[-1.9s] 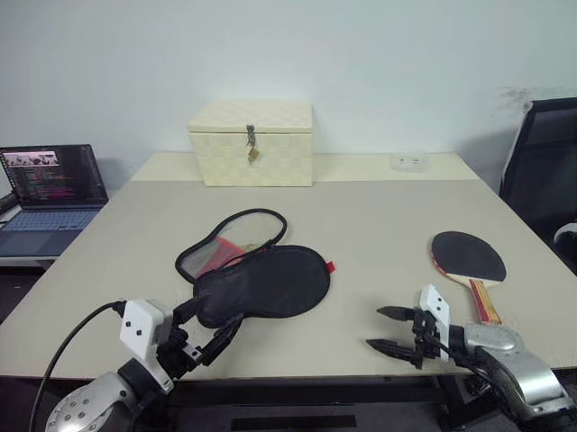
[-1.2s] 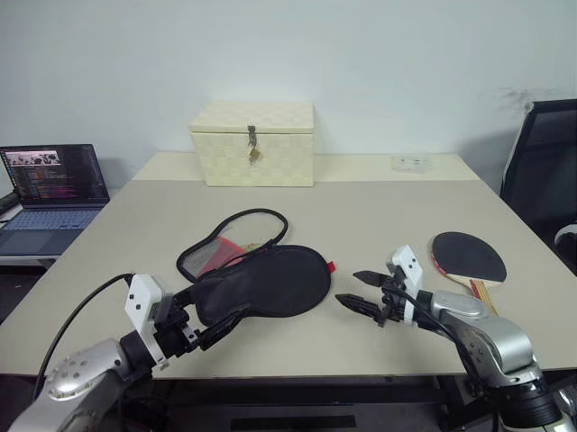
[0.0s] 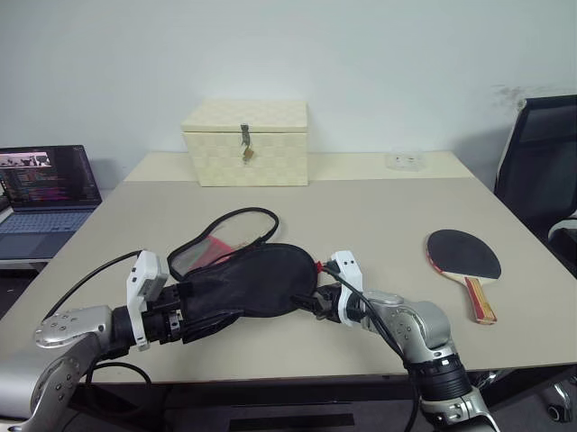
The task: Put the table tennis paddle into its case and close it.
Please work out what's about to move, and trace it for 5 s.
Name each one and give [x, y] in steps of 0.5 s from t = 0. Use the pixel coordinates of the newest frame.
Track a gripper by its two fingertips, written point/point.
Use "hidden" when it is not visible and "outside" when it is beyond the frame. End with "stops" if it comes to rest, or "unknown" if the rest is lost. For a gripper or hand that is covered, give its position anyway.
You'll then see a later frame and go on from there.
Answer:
black and red paddle case: [243, 268] [234, 267] [225, 265] [227, 261] [261, 261] [271, 261] [271, 261] [269, 260] stops
left gripper: [226, 282]/[243, 311] [227, 281]/[244, 311] [229, 280]/[245, 310] [229, 280]/[245, 310] [240, 278]/[254, 307] [244, 276]/[258, 306] [244, 276]/[258, 306] [243, 276]/[258, 306] [243, 274]/[258, 305] stops
right gripper: [312, 288]/[290, 299] [301, 287]/[287, 295] [289, 287]/[284, 291] [294, 277]/[292, 280] [336, 250]/[335, 253] [357, 238]/[342, 244] [353, 260]/[329, 266] [328, 272]/[306, 277] [307, 265]/[304, 267] [318, 269]/[316, 273] [315, 271]/[313, 274]

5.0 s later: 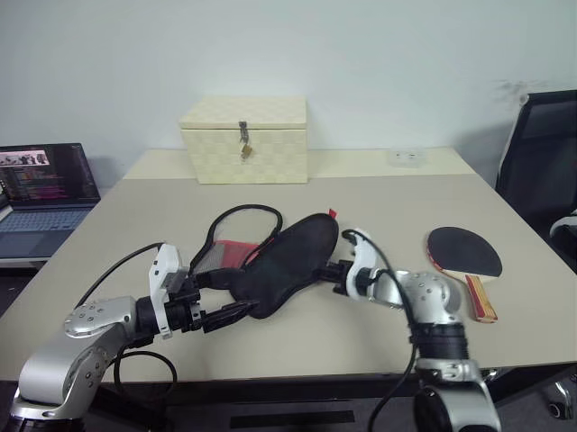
black and red paddle case: [268, 257] [302, 259] [316, 255] stops
table tennis paddle: [466, 262] [463, 262] [463, 262] [463, 262] [469, 264] [466, 263] [463, 262] [463, 262] [453, 255] [389, 242] [346, 239]
green zipper charm: hidden [261, 249] [273, 246] stops
left gripper: [245, 273]/[260, 301] [246, 267]/[261, 298] [246, 265]/[261, 296] [247, 264]/[262, 295] [253, 261]/[267, 293] [272, 256]/[280, 291] [279, 255]/[284, 291] [277, 256]/[282, 292] [272, 259]/[278, 294] [267, 261]/[274, 296] [264, 262]/[271, 297]
right gripper: [315, 271]/[313, 274] [366, 253]/[364, 256] [381, 240]/[380, 243] [391, 219]/[376, 225] [420, 217]/[396, 224] [467, 251]/[442, 259] [476, 269]/[450, 275] [472, 277]/[450, 282] [461, 274]/[447, 278] [400, 264]/[391, 268] [359, 263]/[350, 267]

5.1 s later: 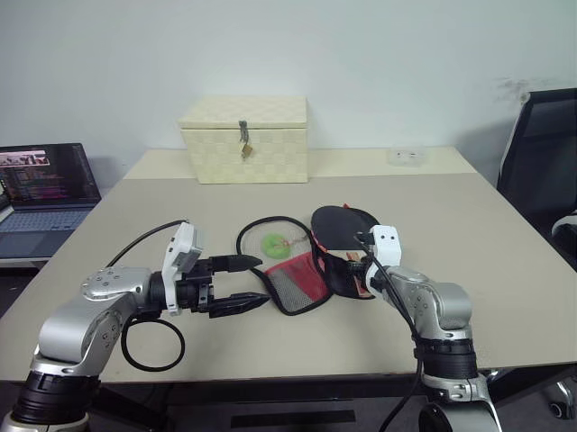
black and red paddle case: [313, 258] [313, 258] [313, 258] [314, 258] [316, 257] [344, 250] [343, 251] [349, 251] [336, 250] [318, 256] [315, 257]
table tennis paddle: [345, 240] [348, 239] [348, 244] [349, 244] [351, 244] [358, 244] [352, 244] stops
green zipper charm: [275, 246] [275, 246] [275, 246] [277, 245] [279, 245] [288, 245] [280, 246] stops
left gripper: [263, 262]/[270, 297] [262, 262]/[270, 297] [254, 262]/[266, 293] [251, 260]/[261, 279] [260, 261]/[263, 267] [326, 202]/[327, 204] [337, 205]/[338, 208] [361, 205]/[362, 208] [362, 181]/[362, 185] [274, 242]/[275, 246] [249, 266]/[250, 268]
right gripper: [357, 265]/[348, 268] [358, 262]/[348, 266] [355, 237]/[326, 247] [350, 236]/[323, 254] [352, 234]/[330, 257] [378, 223]/[357, 242] [385, 224]/[362, 240] [399, 219]/[377, 238] [406, 214]/[382, 235] [394, 224]/[375, 246] [387, 229]/[369, 253]

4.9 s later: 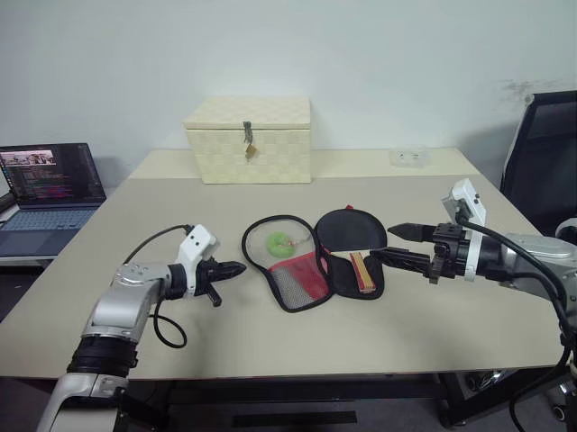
black and red paddle case: [315, 257] [317, 256] [327, 253] [346, 251] [350, 250] [349, 250] [344, 250] [337, 249] [331, 247] [310, 271] [312, 296]
table tennis paddle: [351, 244] [353, 244] [353, 244] [351, 244] [351, 244] [350, 244] [345, 244] [338, 244] [332, 244] [310, 267] [313, 288]
green zipper charm: [279, 245] [282, 244] [282, 244] [281, 245] [280, 246] [280, 246] [275, 246] [269, 247] [264, 248] [252, 250] [253, 251]
left gripper: [245, 266]/[246, 268] [265, 266]/[265, 269] [294, 248]/[295, 252] [325, 219]/[326, 222] [288, 232]/[289, 235] [275, 234]/[276, 236] [265, 233]/[266, 236] [258, 238]/[259, 241] [251, 243]/[252, 246] [259, 271]/[260, 274] [267, 284]/[268, 287]
right gripper: [387, 229]/[369, 253] [387, 229]/[369, 252] [392, 226]/[373, 248] [401, 221]/[380, 240] [404, 236]/[378, 246] [390, 251]/[367, 256] [374, 257]/[355, 260] [360, 257]/[349, 260] [346, 257]/[343, 260] [323, 280]/[320, 283] [326, 305]/[324, 308]

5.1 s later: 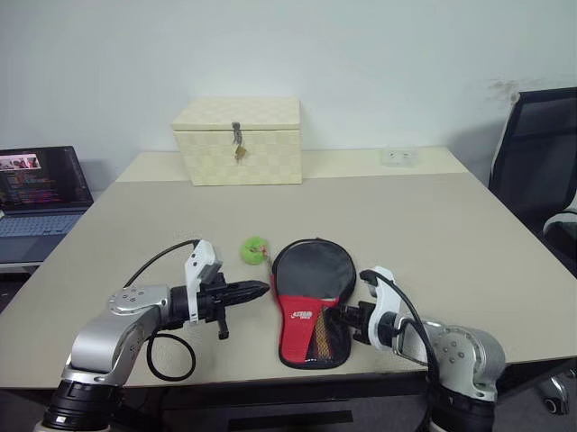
black and red paddle case: [314, 301] [298, 310] [298, 309] [299, 309] [303, 309] stops
table tennis paddle: [315, 293] [300, 300] [300, 299] [300, 299] [304, 298] stops
green zipper charm: [254, 251] [252, 252] [254, 252] [255, 253] [255, 253] [255, 253] [262, 252] [263, 251] [267, 249] [269, 246] [261, 236]
left gripper: [269, 286]/[270, 289] [270, 290]/[271, 293] [265, 295]/[265, 297] [259, 300]/[259, 302] [258, 296]/[258, 299] [255, 291]/[256, 293] [243, 247]/[259, 258] [252, 237]/[275, 248] [259, 245]/[273, 254] [268, 250]/[271, 252] [262, 240]/[266, 242]
right gripper: [328, 311]/[325, 313] [308, 322]/[306, 325] [311, 321]/[308, 324] [313, 320]/[310, 322] [320, 309]/[315, 314] [323, 276]/[300, 298] [302, 281]/[278, 299] [306, 279]/[280, 296] [306, 271]/[282, 290] [304, 271]/[281, 289] [300, 284]/[279, 303]

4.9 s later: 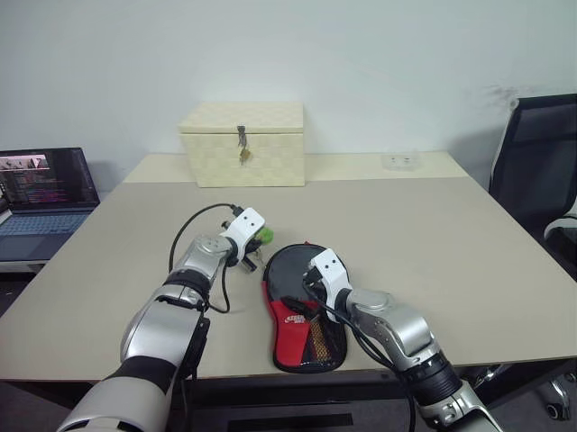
black and red paddle case: [306, 307] [308, 308] [310, 309] [309, 309] [308, 309] [309, 307] [309, 307] [309, 307] [311, 307] [314, 307] [318, 308]
table tennis paddle: [307, 297] [309, 298] [311, 299] [310, 299] [309, 299] [310, 297] [310, 297] [310, 297] [311, 297] [315, 298] [319, 299]
green zipper charm: [261, 236] hidden hidden hidden [361, 258] [362, 256] [362, 254] [360, 254] [362, 254] [370, 255] [380, 299]
left gripper: [258, 240]/[261, 242] [280, 241]/[284, 243] [319, 246]/[323, 247] [337, 250]/[340, 252] [343, 251]/[358, 264] [326, 239]/[352, 252] [304, 255]/[319, 275] [307, 263]/[320, 290] [312, 266]/[324, 293] [317, 267]/[328, 295] [324, 266]/[336, 295]
right gripper: [301, 280]/[279, 299] [297, 301]/[275, 320] [296, 304]/[274, 324] [295, 304]/[273, 324] [294, 304]/[272, 324] [309, 294]/[285, 321] [349, 260]/[332, 291] [361, 251]/[353, 277] [362, 254]/[357, 269] [370, 257]/[366, 263] [384, 302]/[380, 308]

